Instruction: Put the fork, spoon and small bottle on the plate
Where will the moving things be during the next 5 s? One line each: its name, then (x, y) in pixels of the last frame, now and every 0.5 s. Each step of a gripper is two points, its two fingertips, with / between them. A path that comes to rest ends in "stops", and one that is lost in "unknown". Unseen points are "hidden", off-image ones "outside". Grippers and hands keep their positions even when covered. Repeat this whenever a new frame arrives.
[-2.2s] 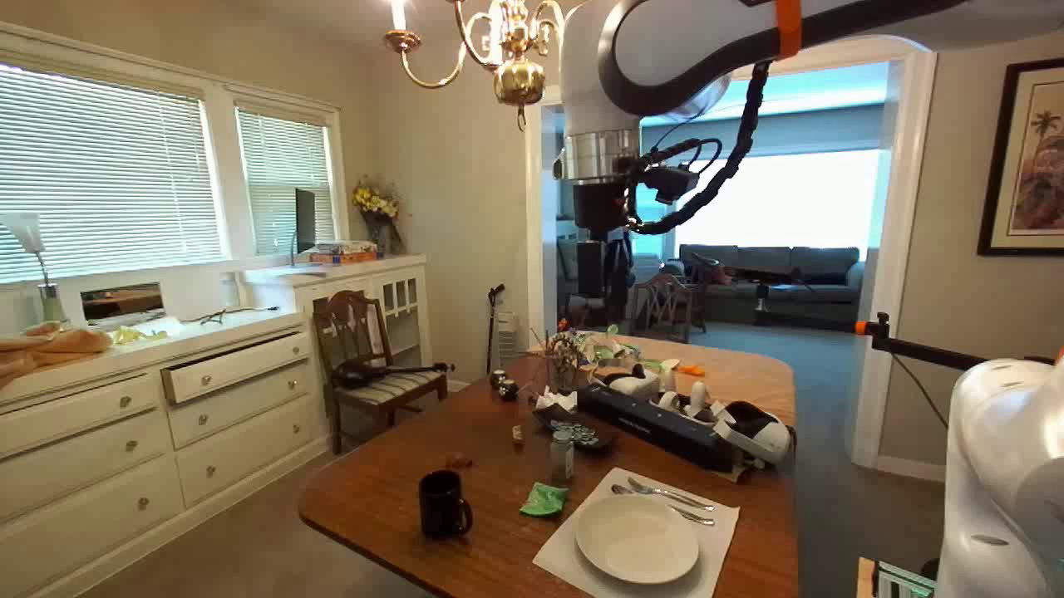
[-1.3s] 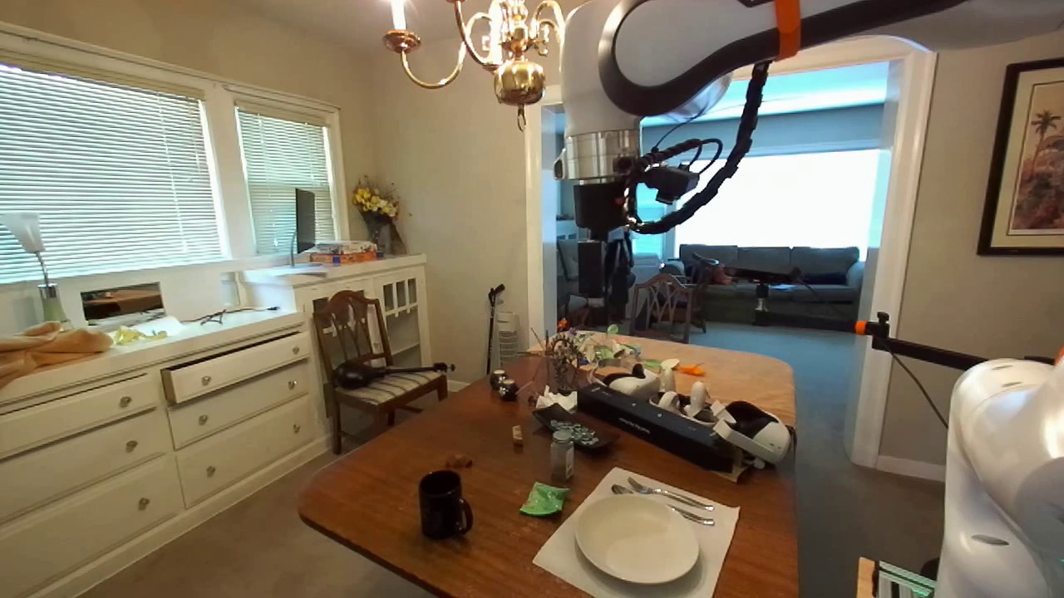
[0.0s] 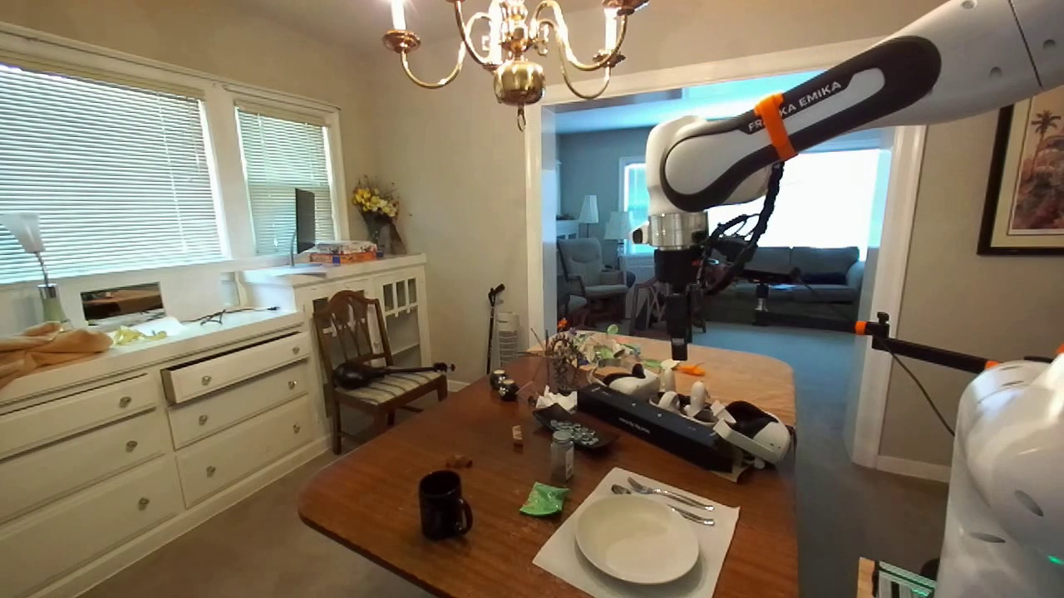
gripper: (684, 342)/(681, 359) (687, 341)/(680, 358) (688, 363)/(676, 381) (687, 399)/(676, 420) (688, 404)/(681, 428) (695, 418)/(690, 443) (730, 446)/(733, 473) (728, 469)/(724, 499) (734, 475)/(732, 505) (713, 470)/(713, 501) (681, 482)/(679, 513)

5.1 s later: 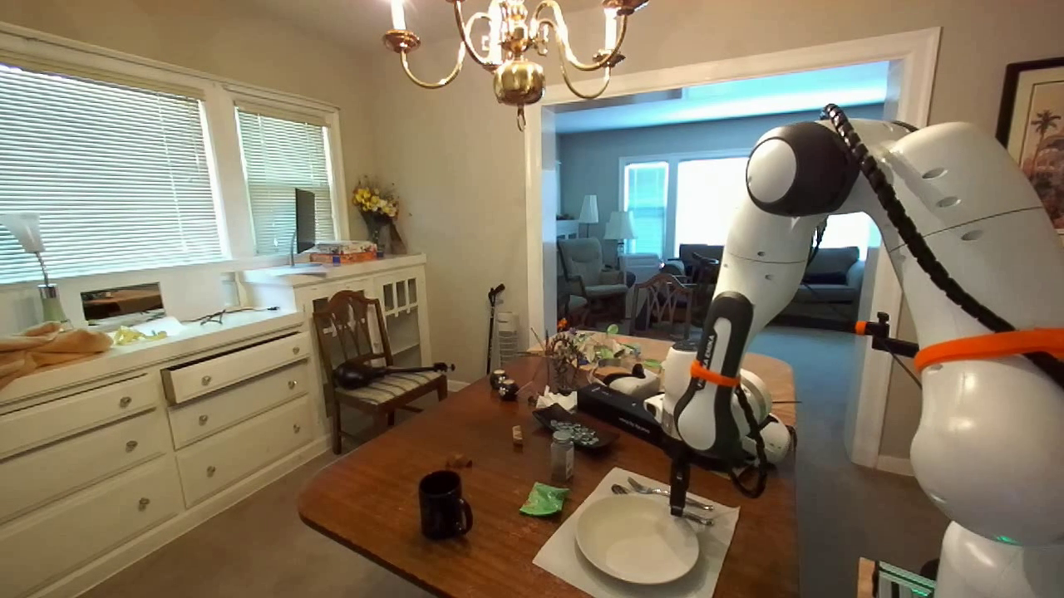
gripper: (678, 483)/(676, 513) (675, 476)/(668, 503) (677, 477)/(676, 500) (669, 477)/(670, 495) (661, 486)/(659, 499) (672, 486)/(669, 496) (674, 489)/(671, 497) (668, 493)/(667, 498) (667, 494)/(667, 497) stops

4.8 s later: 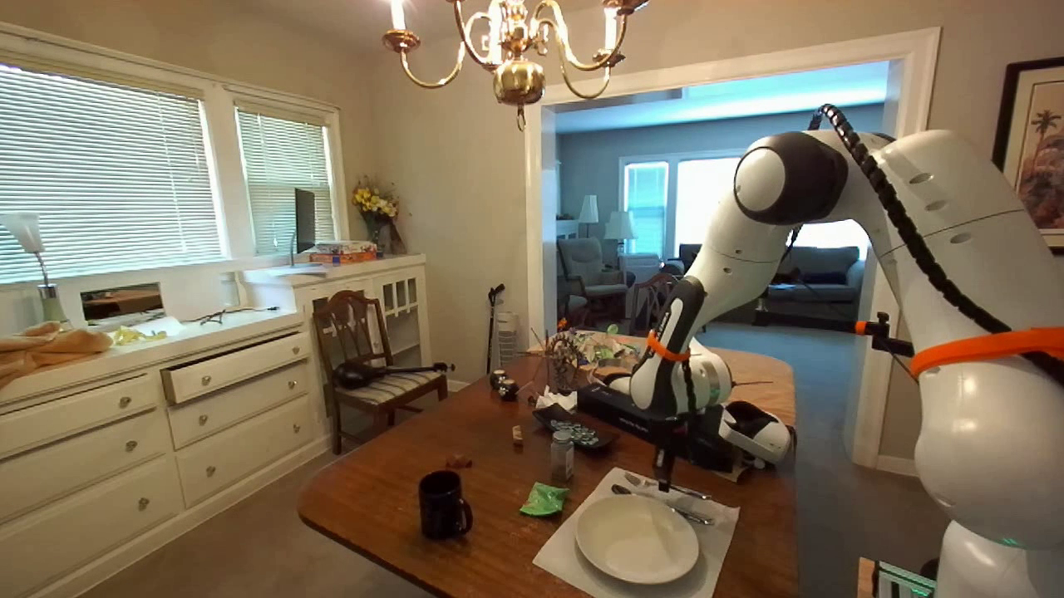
metal fork: (665, 487) (656, 504) (640, 516) (626, 528) (644, 547) (654, 552) (655, 543) (653, 542) (646, 539) (639, 540) (632, 542)
gripper: (665, 487)/(664, 489) (654, 503)/(653, 506) (638, 516)/(638, 520) (622, 528)/(621, 531) (634, 545)/(633, 548) (664, 559)/(663, 563) (652, 542)/(651, 545) (652, 542)/(651, 545) (647, 540)/(645, 543) (631, 541)/(630, 545) (628, 541)/(625, 550)

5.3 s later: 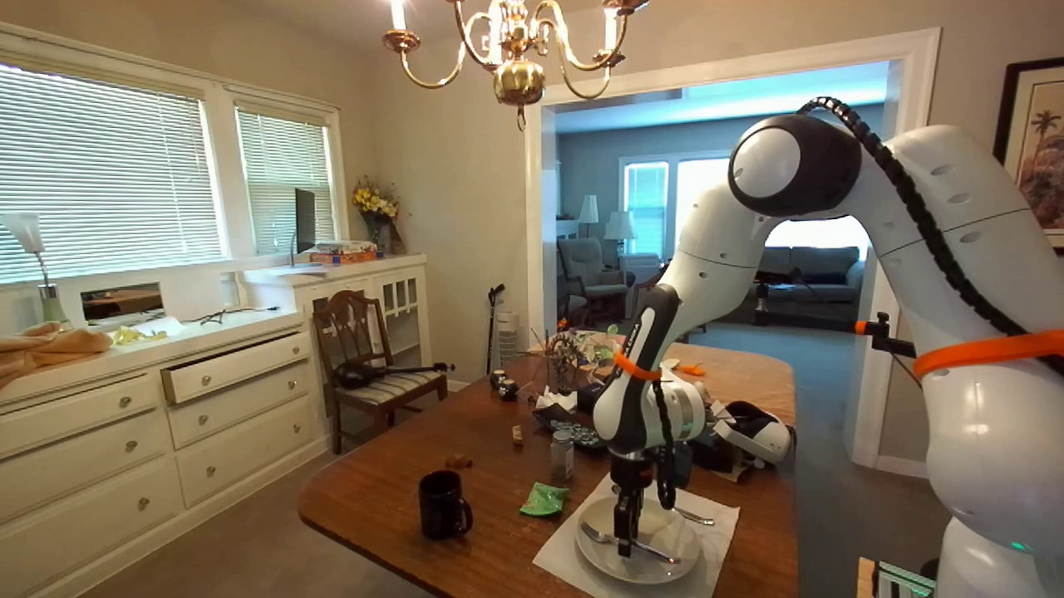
gripper: (631, 536)/(625, 554) (651, 496)/(643, 523) (690, 466)/(689, 491) (690, 457)/(695, 479) (669, 475)/(670, 492) (659, 482)/(657, 495) (658, 486)/(655, 498) (658, 494)/(656, 503) (657, 500)/(655, 508) stops

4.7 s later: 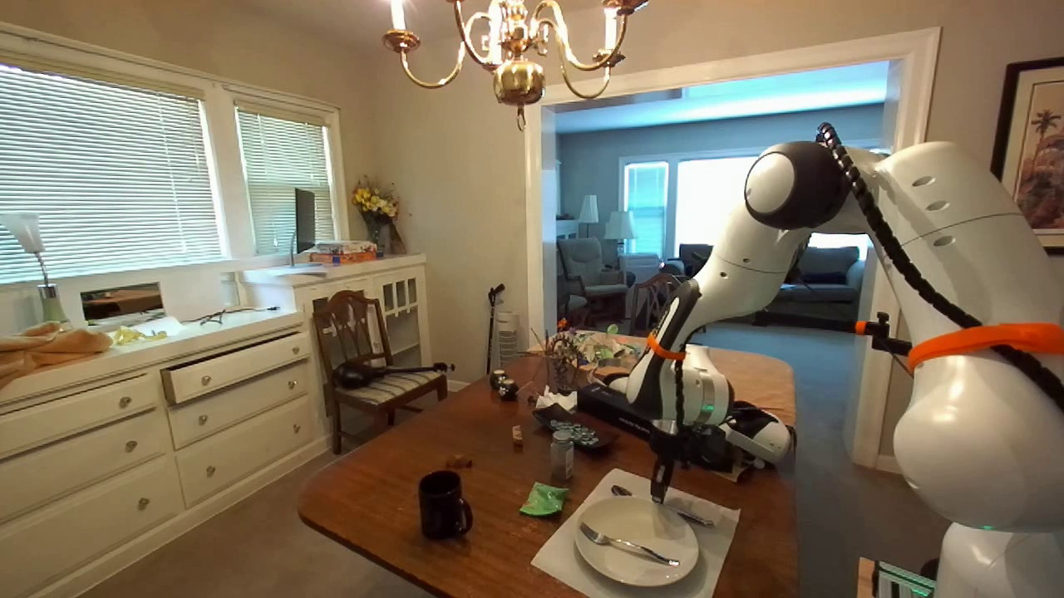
metal spoon: (660, 503) (662, 500) (665, 478) (643, 461) (637, 480) (639, 500) (642, 514) (634, 518) (630, 522) stops
gripper: (657, 507)/(656, 510) (657, 502)/(656, 505) (661, 479)/(660, 482) (643, 460)/(642, 463) (634, 482)/(634, 485) (636, 502)/(635, 505) (641, 517)/(641, 520) (632, 519)/(631, 523) (627, 523)/(627, 526) stops

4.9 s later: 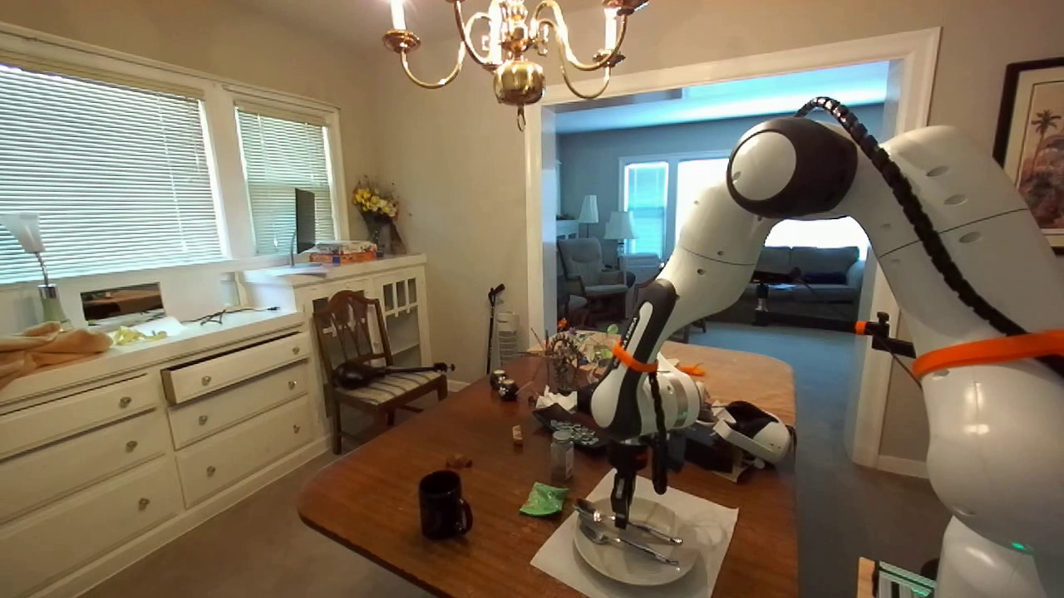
gripper: (622, 523)/(621, 526) (623, 522)/(618, 534) (623, 499)/(612, 523) (627, 472)/(613, 495) (646, 445)/(635, 471) (613, 422)/(600, 445) (586, 428)/(572, 447) (576, 443)/(564, 461) (570, 454)/(564, 464) stops

